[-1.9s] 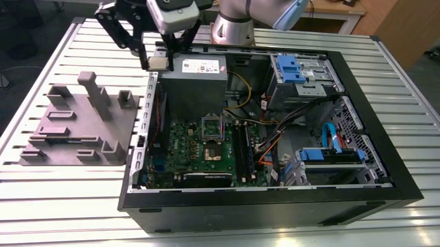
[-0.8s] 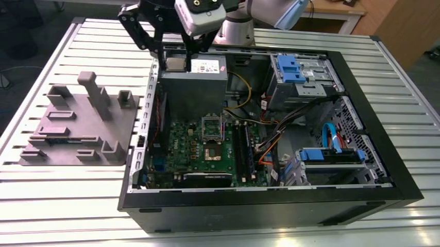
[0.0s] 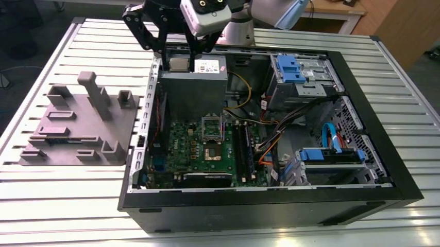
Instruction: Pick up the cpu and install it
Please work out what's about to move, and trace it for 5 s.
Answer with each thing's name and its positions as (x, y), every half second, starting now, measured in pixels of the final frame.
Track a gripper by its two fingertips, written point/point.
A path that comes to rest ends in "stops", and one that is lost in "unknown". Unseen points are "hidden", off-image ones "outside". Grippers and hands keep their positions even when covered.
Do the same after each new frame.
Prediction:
silver square CPU: (179, 64) (180, 64) (183, 65) (189, 65) (198, 66) (207, 67) (215, 70) (216, 71) stops
gripper: (192, 70)/(169, 69) (192, 70)/(169, 69) (194, 70)/(172, 70) (200, 70)/(178, 70) (209, 70)/(188, 70) (222, 71)/(201, 71) (227, 74)/(205, 74) (228, 77)/(207, 77) stops

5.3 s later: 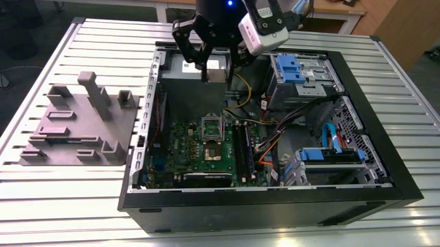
silver square CPU: (217, 76) (217, 79) (217, 82) (217, 86) (218, 90) (219, 94) (218, 97) (218, 100) (218, 103) (217, 106) (217, 110)
gripper: (228, 81)/(207, 81) (228, 84)/(207, 84) (229, 87)/(207, 87) (229, 91)/(208, 90) (229, 95)/(209, 94) (230, 98)/(210, 98) (230, 101)/(210, 101) (229, 104)/(210, 105) (229, 105)/(210, 105) (229, 109)/(210, 109) (229, 113)/(210, 113)

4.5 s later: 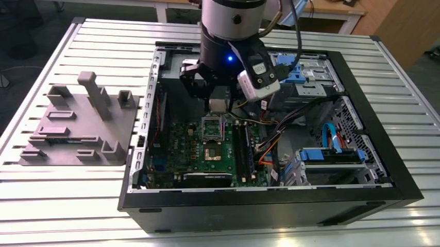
silver square CPU: (217, 106) (217, 110) (217, 114) (217, 118) (217, 123) (216, 127) (216, 131) (216, 134) (216, 138) (216, 141) (215, 143)
gripper: (229, 109)/(210, 109) (229, 113)/(210, 113) (228, 119)/(210, 119) (228, 122)/(209, 122) (228, 126)/(209, 126) (228, 131)/(209, 131) (227, 134)/(209, 134) (227, 139)/(209, 139) (227, 141)/(210, 141) (227, 144)/(210, 144) (227, 146)/(210, 146)

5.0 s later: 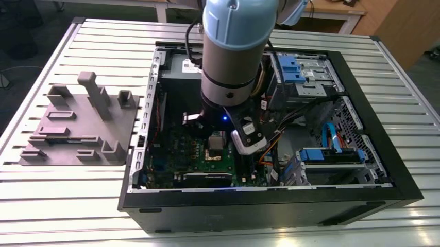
gripper: (227, 146)/(210, 146) (226, 148)/(209, 148) (226, 149)/(209, 149) (225, 150)/(208, 150) (225, 152)/(208, 152) stops

